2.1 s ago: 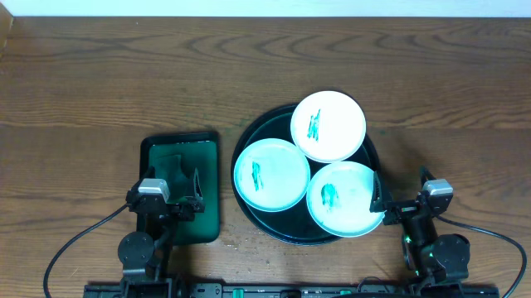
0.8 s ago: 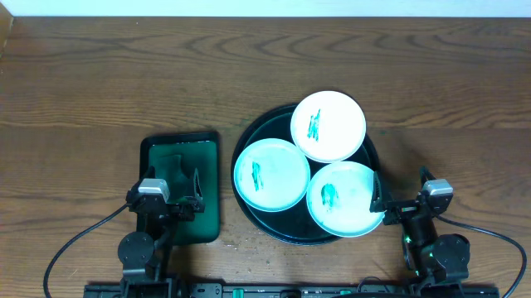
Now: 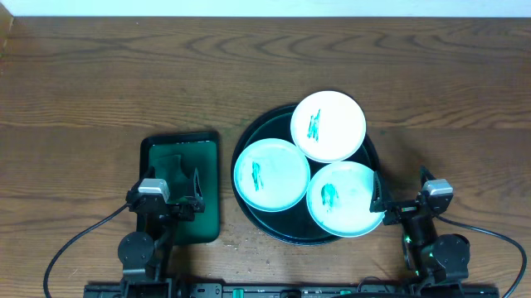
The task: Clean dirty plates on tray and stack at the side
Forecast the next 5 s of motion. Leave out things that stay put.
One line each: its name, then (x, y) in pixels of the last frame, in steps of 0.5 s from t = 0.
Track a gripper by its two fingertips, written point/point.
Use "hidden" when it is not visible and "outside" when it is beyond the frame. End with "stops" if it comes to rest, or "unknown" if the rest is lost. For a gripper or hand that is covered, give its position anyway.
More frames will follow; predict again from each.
robot's left gripper: (154, 169)/(194, 169) (155, 168)/(194, 169) (159, 168)/(198, 169) (158, 140)/(196, 137) (161, 160)/(198, 153) stops
robot's right gripper: (377, 172)/(419, 168) (377, 172)/(419, 168) (377, 172)/(419, 168) (377, 173)/(419, 168) (377, 173)/(419, 168) (376, 172)/(418, 167) (348, 193)/(381, 177) (336, 168)/(369, 159) (304, 185)/(337, 169) (288, 178)/(320, 164) (280, 171)/(313, 164)

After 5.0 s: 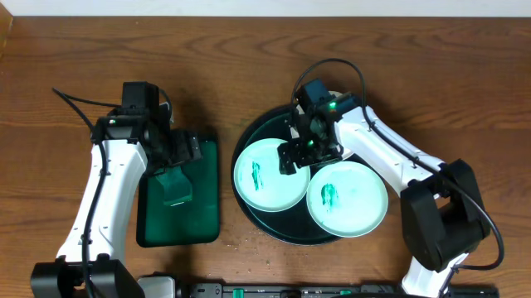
robot's left gripper: (161, 163)/(197, 151) (162, 163)/(197, 151) (161, 163)/(197, 151) (161, 163)/(197, 151) (160, 160)/(185, 152) (159, 175)/(181, 168) (161, 178)/(175, 172) (163, 180)/(177, 174) (168, 179)/(179, 174) (163, 182)/(186, 172) (162, 185)/(186, 174)
robot's right gripper: (281, 171)/(313, 163) (287, 167)/(315, 162) (296, 172)/(309, 171) (304, 170)/(304, 170) stops

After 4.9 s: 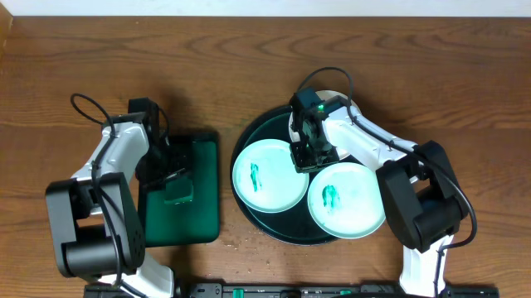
green sponge: (175, 180) (175, 180) (175, 180) (175, 180) (176, 180) (177, 179) (178, 177) (173, 166) hidden hidden hidden
robot's left gripper: (162, 187)/(187, 176) (164, 182)/(183, 173) (164, 178)/(183, 170) (167, 182)/(184, 175) (167, 181)/(185, 173) (171, 179)/(182, 174) (176, 176)/(178, 175) (164, 144)/(167, 143) (153, 134)/(155, 133) stops

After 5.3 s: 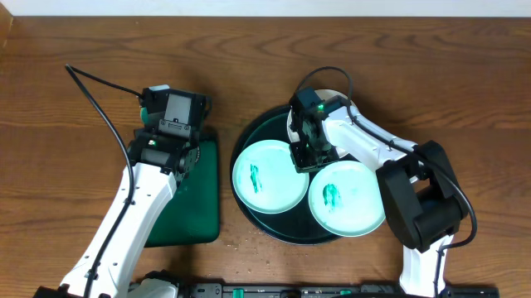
green sponge: (158, 120) hidden (187, 175) (199, 179) (233, 181) (249, 182) (273, 184) (268, 178) (251, 175) (261, 188) (276, 189)
robot's left gripper: (152, 132)/(154, 131) (167, 164)/(169, 163) (173, 165)/(175, 164) (193, 180)/(195, 179) (239, 171)/(241, 171) (251, 177)/(253, 177) (280, 178)/(281, 178) (271, 171)/(273, 171) (238, 171)/(240, 171) (265, 185)/(267, 186) (282, 186)/(284, 186)

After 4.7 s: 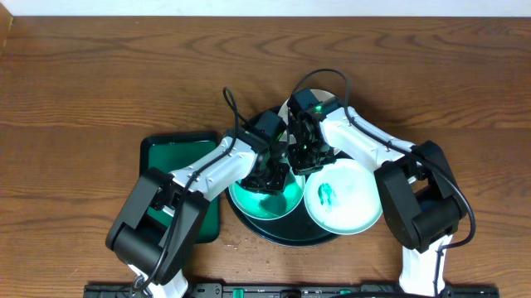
green sponge: (272, 195) (279, 185) (257, 171) (241, 178) (212, 166) (179, 173) (180, 178) stops
mint green plate: (266, 183) (266, 182) (265, 180) (260, 182) (261, 182) (261, 181) (259, 180) (268, 178) (287, 162) (297, 143) (297, 138)
robot's left gripper: (279, 191)/(281, 192) (277, 175)/(279, 175) (247, 166)/(249, 166) (228, 173)/(230, 172) (204, 156)/(206, 156) (166, 168)/(168, 167) (170, 174)/(172, 173) stops
robot's right gripper: (300, 173)/(300, 173) (301, 173)/(301, 173) (301, 174)/(301, 174) (296, 174)/(296, 174) (296, 173)/(296, 173) (294, 169)/(294, 169) (290, 161)/(290, 161) (298, 155)/(298, 155) (311, 136)/(311, 136) (306, 122)/(306, 122) (294, 124)/(294, 124)

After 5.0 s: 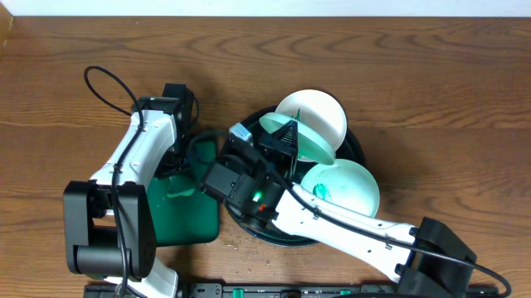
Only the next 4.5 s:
mint green plate: (297, 138) (295, 140) (292, 141) (290, 142) (294, 148) (319, 140) (375, 112) (410, 111) (407, 115) (414, 123)
robot's right gripper: (294, 124)/(294, 124) (286, 129)/(286, 129) (291, 126)/(291, 126) (287, 129)/(287, 129) (294, 133)/(294, 133) (323, 119)/(323, 119) (407, 90)/(407, 90) (446, 106)/(446, 106) (444, 118)/(444, 118) (457, 128)/(457, 128)

